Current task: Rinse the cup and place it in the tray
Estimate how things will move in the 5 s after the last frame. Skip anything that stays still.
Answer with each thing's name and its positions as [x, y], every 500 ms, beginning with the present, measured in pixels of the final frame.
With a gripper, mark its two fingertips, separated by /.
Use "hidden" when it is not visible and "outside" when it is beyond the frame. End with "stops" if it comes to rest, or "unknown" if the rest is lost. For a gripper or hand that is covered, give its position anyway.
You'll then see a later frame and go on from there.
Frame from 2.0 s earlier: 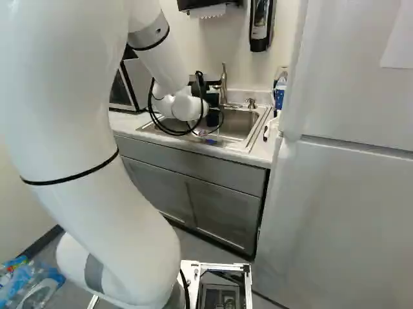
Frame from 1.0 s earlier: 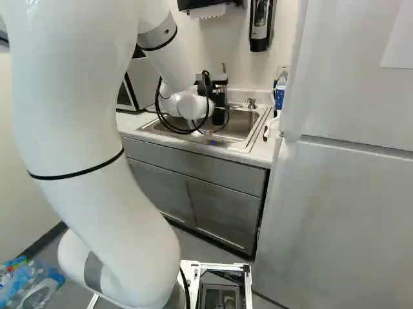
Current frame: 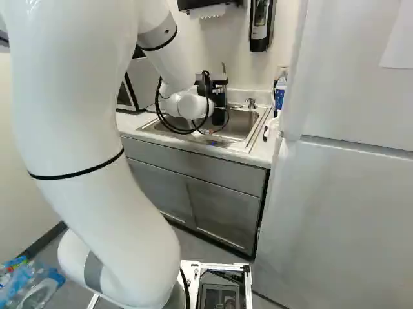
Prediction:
dark blue cup: [219, 109] [219, 109] [219, 109] [219, 109] [219, 109] [219, 109] [219, 109] [218, 109] [218, 109] [218, 109] [210, 106]
black gripper: [211, 106]/[227, 108] [211, 106]/[227, 108] [211, 106]/[227, 108] [211, 106]/[227, 108] [211, 106]/[227, 108] [211, 106]/[227, 108] [211, 106]/[227, 108] [211, 106]/[227, 108] [211, 106]/[227, 108] [210, 106]/[227, 108] [203, 103]/[219, 105]

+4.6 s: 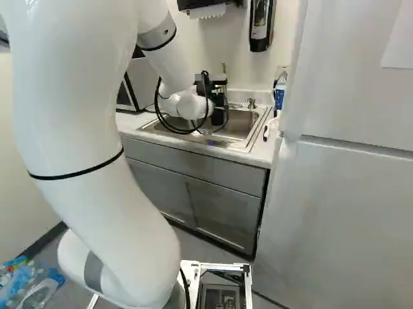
dark blue cup: [217, 109] [208, 106] [199, 103] [190, 99] [182, 94] [176, 93] [174, 93] stops
black gripper: [210, 106]/[226, 108] [201, 103]/[218, 104] [192, 100]/[209, 101] [183, 96]/[201, 97] [176, 91]/[193, 92] [170, 91]/[187, 91] [168, 90]/[185, 94] [169, 88]/[184, 96] [170, 87]/[183, 99] [172, 85]/[180, 101] [174, 84]/[178, 102]

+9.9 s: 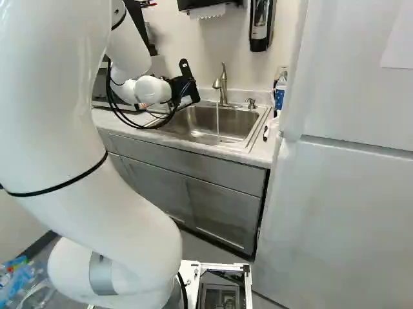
black gripper: [175, 84]/[177, 102] [173, 85]/[180, 100] [171, 86]/[182, 99] [169, 88]/[185, 97] [168, 90]/[185, 94] [167, 89]/[184, 91] [165, 86]/[182, 88] [164, 84]/[181, 84] [162, 83]/[178, 83] [160, 83]/[176, 83] [161, 87]/[177, 87]

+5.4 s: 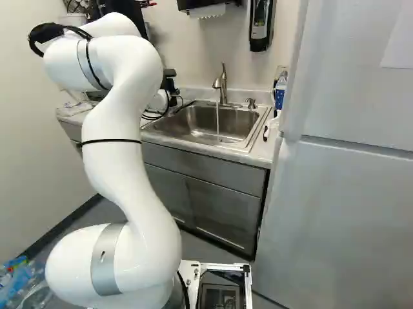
black gripper: [163, 91]/[179, 91] [163, 92]/[179, 92] [163, 92]/[179, 94] [161, 92]/[181, 94] [159, 92]/[183, 93] [156, 87]/[182, 89] [155, 83]/[182, 84] [156, 79]/[184, 81] [161, 75]/[189, 76] [167, 70]/[196, 72] [173, 65]/[201, 67]

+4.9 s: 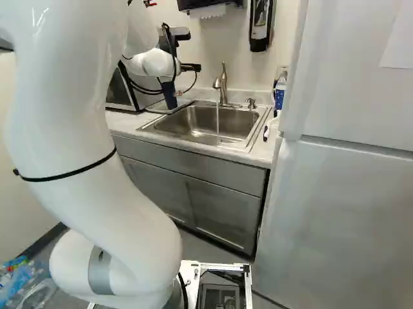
black gripper: [172, 66]/[200, 68] [177, 61]/[205, 63] [185, 55]/[213, 57] [192, 48]/[219, 50] [197, 49]/[223, 51] [200, 51]/[226, 53] [202, 54]/[226, 56] [207, 55]/[225, 57] [217, 57]/[224, 57] [221, 58]/[224, 59] [221, 60]/[224, 60]

